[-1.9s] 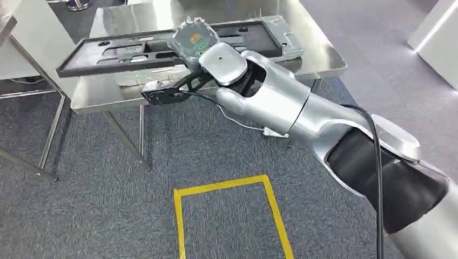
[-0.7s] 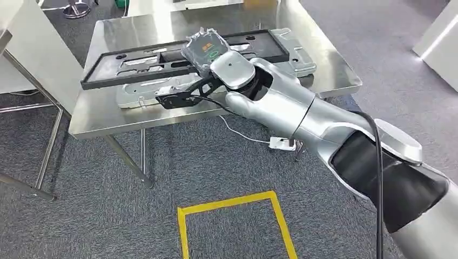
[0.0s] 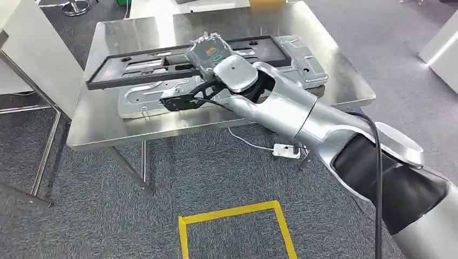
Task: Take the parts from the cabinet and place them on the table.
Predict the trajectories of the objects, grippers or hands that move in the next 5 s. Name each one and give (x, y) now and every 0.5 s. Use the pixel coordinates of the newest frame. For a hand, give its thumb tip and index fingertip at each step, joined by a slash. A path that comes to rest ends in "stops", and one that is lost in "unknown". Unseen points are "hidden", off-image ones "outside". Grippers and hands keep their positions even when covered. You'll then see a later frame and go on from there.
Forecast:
black plastic license plate frame: (190, 62) (197, 64) (197, 72) (204, 72) (203, 77) (205, 78) (207, 82) (211, 90) (210, 93) (213, 99) (215, 103)
five-fingered robot hand: (189, 69)/(190, 43) (195, 71)/(196, 47) (195, 78)/(197, 55) (201, 77)/(203, 55) (201, 82)/(203, 59) (203, 83)/(204, 61) (206, 88)/(207, 66) (209, 95)/(211, 74) (209, 98)/(211, 77) (214, 105)/(216, 85) (217, 108)/(219, 89)

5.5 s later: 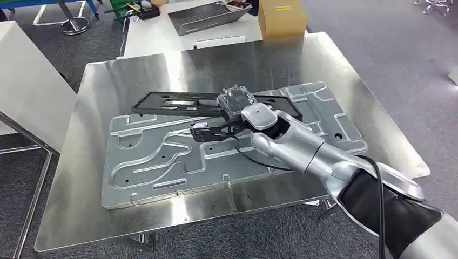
black plastic license plate frame: (217, 106) (218, 104) (228, 102) (226, 105) (224, 109) (222, 109) (221, 103) (221, 91) (220, 75) (215, 63) (211, 53)
five-fingered robot hand: (220, 112)/(221, 92) (222, 110)/(223, 91) (228, 109)/(230, 89) (226, 109)/(227, 88) (224, 109)/(224, 87) (224, 109)/(222, 86) (224, 108)/(223, 85) (225, 109)/(224, 86) (228, 107)/(227, 85) (232, 103)/(231, 80) (237, 98)/(235, 76)

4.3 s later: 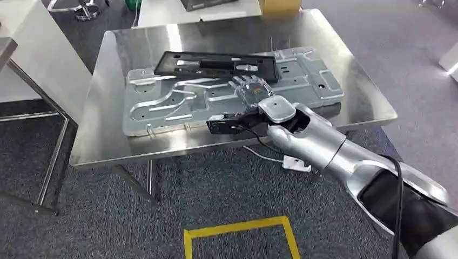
black plastic license plate frame: (216, 67) (212, 57) (208, 47) (202, 34) (196, 18) (205, 6) (203, 3) (213, 5) (216, 7) (209, 8) (208, 8)
five-fingered robot hand: (230, 105)/(230, 82) (235, 100)/(234, 78) (239, 95)/(237, 73) (241, 93)/(241, 71) (240, 94)/(244, 73) (241, 86)/(242, 74) (239, 82)/(246, 76) (244, 108)/(246, 90) (267, 150)/(276, 133) (320, 230)/(325, 220) (321, 242)/(327, 232)

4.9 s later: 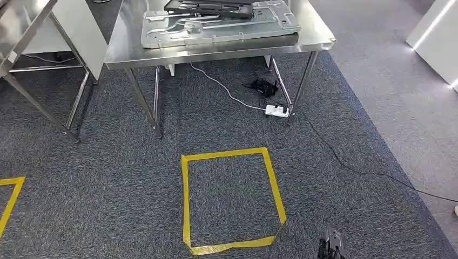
black plastic license plate frame: (209, 8) (203, 7) (198, 7) (177, 8) (133, 15) (91, 24) (37, 43) (8, 54) hidden hidden hidden
five-fingered robot hand: (321, 241)/(327, 231) (322, 244)/(328, 234) (323, 246)/(329, 236) (320, 248)/(326, 238) (321, 249)/(327, 239) (322, 251)/(327, 242) (324, 251)/(329, 240) (322, 251)/(327, 241) (322, 254)/(327, 245) (327, 257)/(331, 247) (325, 255)/(330, 243)
human hand on the left: outside outside outside outside outside outside (340, 10)/(339, 18) (330, 5)/(329, 11) outside outside outside
human hand on the right: outside outside outside outside outside outside outside (416, 71)/(422, 77) (370, 57)/(376, 63) (325, 38)/(332, 41) (277, 22)/(283, 25)

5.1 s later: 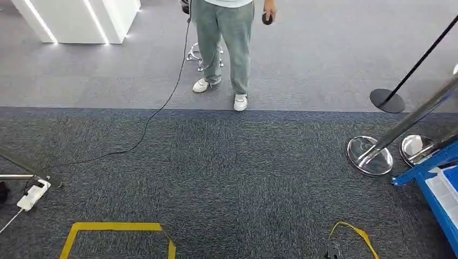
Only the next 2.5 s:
five-fingered robot hand: (325, 255)/(329, 243) (320, 254)/(324, 241) (316, 253)/(319, 240) (311, 251)/(315, 239) stops
human hand on the right: (267, 19)/(273, 21) (219, 21)/(225, 24) (172, 23)/(178, 27) (123, 27)/(128, 30) (66, 40)/(71, 42) (27, 54)/(33, 57)

